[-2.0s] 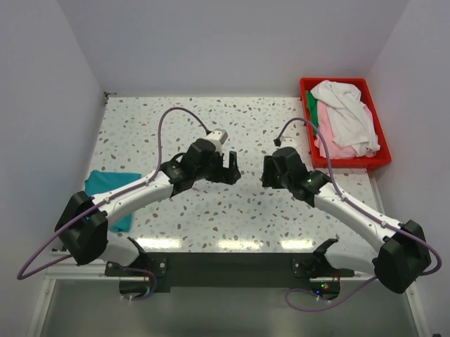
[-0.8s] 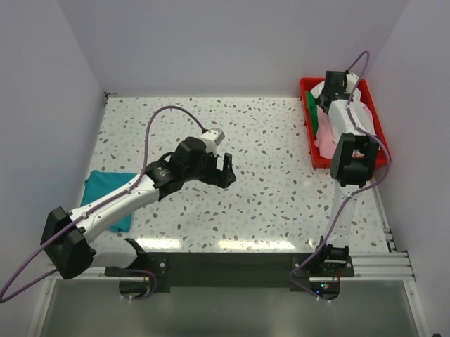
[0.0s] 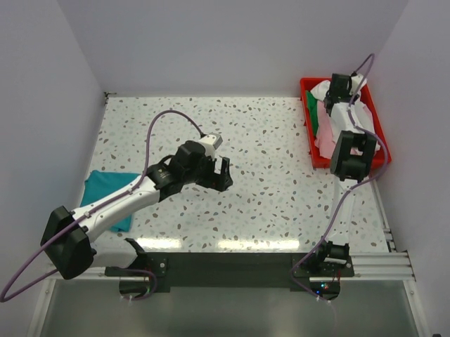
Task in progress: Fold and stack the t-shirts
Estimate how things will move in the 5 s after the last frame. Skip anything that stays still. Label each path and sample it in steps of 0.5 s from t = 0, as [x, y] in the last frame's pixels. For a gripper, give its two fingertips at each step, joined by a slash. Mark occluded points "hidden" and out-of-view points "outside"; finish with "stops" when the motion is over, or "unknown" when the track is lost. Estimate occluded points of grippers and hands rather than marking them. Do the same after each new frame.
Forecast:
white t-shirt: [348, 117] [348, 117] [347, 115] [327, 105] [278, 103] [231, 122] [244, 156] [244, 156] [244, 156] [244, 155] [232, 164]
robot's left gripper: [211, 175]/[232, 182] [209, 174]/[230, 180] [209, 173]/[230, 180] [209, 173]/[229, 179] [197, 163]/[219, 166] [191, 159]/[212, 158] [190, 182]/[207, 179] [203, 183]/[215, 180] [209, 177]/[214, 176] [207, 167]/[208, 166] [184, 147]/[185, 147]
robot's right gripper: [334, 101]/[342, 108] [337, 105]/[337, 105] [335, 98]/[335, 98] [323, 72]/[323, 72] [286, 39]/[286, 39] [253, 67]/[261, 69] [253, 161]/[270, 164] [258, 177]/[271, 177] [259, 176]/[273, 176] [263, 168]/[263, 168] [288, 148]/[288, 148]

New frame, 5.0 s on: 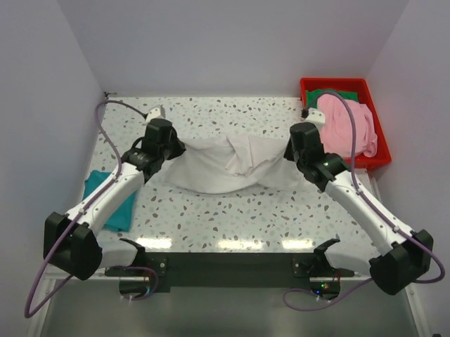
white t-shirt: [231, 164] [232, 168] [233, 171] [233, 171] [233, 170] [235, 170] [240, 162] [245, 159] [245, 155] [245, 155] [236, 156]
robot's left gripper: [182, 145]/[183, 145] [172, 146]/[180, 142] [161, 173]/[176, 163] [171, 184]/[182, 177] [179, 169]/[181, 168] [176, 164]/[177, 164] [179, 154]/[182, 152] [169, 167]/[182, 159] [175, 181]/[184, 175] [183, 180]/[183, 180] [164, 175]/[164, 175]
robot's right gripper: [290, 146]/[290, 146] [292, 146]/[292, 146] [285, 161]/[296, 163] [282, 164]/[293, 166] [257, 160]/[273, 158] [255, 170]/[258, 169] [261, 125]/[261, 125] [282, 119]/[282, 119] [282, 114]/[282, 114] [277, 111]/[291, 114] [285, 160]/[302, 164]

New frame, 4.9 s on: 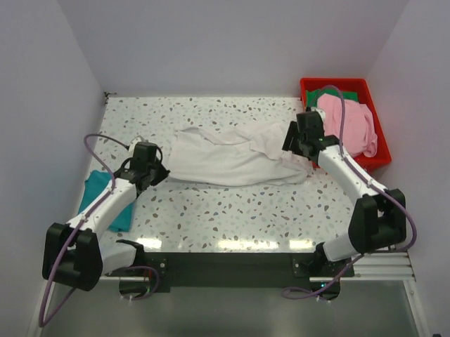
white t-shirt: [238, 156] [229, 157] [229, 157] [229, 157] [228, 157] [226, 155] [228, 149] [227, 149] [222, 73] [226, 136] [225, 146]
robot's left gripper: [166, 174]/[166, 174] [163, 175]/[163, 175] [160, 175]/[160, 175] [159, 175]/[159, 175] [160, 175]/[160, 175] [155, 158]/[155, 158] [119, 108]/[119, 108] [155, 77]/[155, 77] [129, 48]/[129, 48] [160, 173]/[161, 173] [154, 181]/[161, 176]
robot's right gripper: [287, 146]/[303, 151] [287, 179]/[302, 183] [291, 177]/[300, 180] [289, 180]/[299, 183] [291, 182]/[291, 182] [303, 149]/[303, 149] [336, 115]/[336, 115] [292, 85]/[292, 85] [304, 58]/[304, 58] [283, 161]/[293, 165] [287, 185]/[300, 191]

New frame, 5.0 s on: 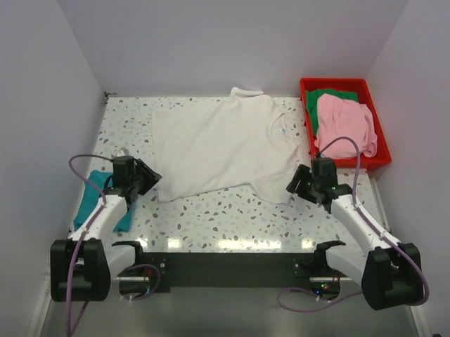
robot's left gripper: [153, 183]/[160, 176] [153, 203]/[162, 194] [158, 200]/[162, 196] [156, 200]/[156, 200] [154, 194]/[154, 194] [153, 171]/[153, 171] [155, 162]/[155, 162] [154, 160]/[154, 160] [148, 158]/[156, 149] [153, 159]/[159, 152] [157, 173]/[161, 169]
robot's right gripper: [287, 188]/[300, 193] [284, 200]/[293, 205] [286, 202]/[286, 202] [294, 195]/[294, 195] [295, 185]/[295, 185] [282, 148]/[282, 148] [281, 137]/[281, 137] [282, 137]/[282, 137] [276, 125]/[279, 127] [272, 139]/[277, 141] [278, 166]/[283, 168]

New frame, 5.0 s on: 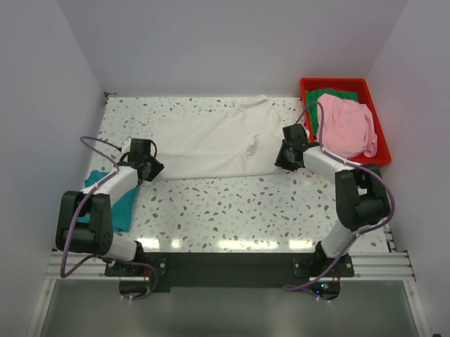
white t-shirt: [225, 143] [225, 143] [225, 143] [225, 147] [226, 168] [226, 168] [226, 168] [226, 168] [226, 168] stops
robot's left gripper: [157, 173]/[161, 168] [151, 180]/[160, 170] [153, 181]/[159, 175] [152, 181]/[152, 181] [145, 200]/[151, 192] [145, 145]/[154, 136] [156, 135]/[163, 129] [157, 138]/[163, 133] [158, 137]/[161, 134] [160, 134]/[160, 134] [160, 132]/[160, 132]
robot's right gripper: [277, 165]/[282, 166] [284, 168]/[295, 173] [288, 170]/[297, 175] [295, 169]/[295, 169] [299, 185]/[309, 190] [282, 140]/[294, 145] [272, 115]/[283, 118] [270, 121]/[281, 123] [270, 124]/[277, 126] [273, 122]/[273, 122] [275, 118]/[275, 118]

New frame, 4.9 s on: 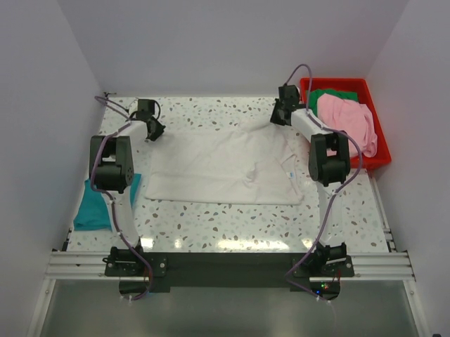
robot's left gripper: [160, 134]/[160, 134] [160, 129]/[160, 128] [157, 129]/[161, 125] [156, 133]/[160, 128] [157, 131]/[159, 129] [159, 127]/[159, 127] [156, 123]/[156, 123] [154, 125]/[154, 125] [152, 134]/[152, 134] [152, 146]/[152, 146] [148, 159]/[155, 150]
robot's right gripper: [275, 121]/[275, 121] [277, 112]/[277, 112] [273, 110]/[280, 112] [270, 114]/[278, 116] [272, 118]/[274, 119] [273, 116]/[273, 116] [279, 105]/[279, 105] [283, 117]/[283, 117] [289, 128]/[289, 128] [291, 143]/[291, 143] [284, 158]/[295, 161]

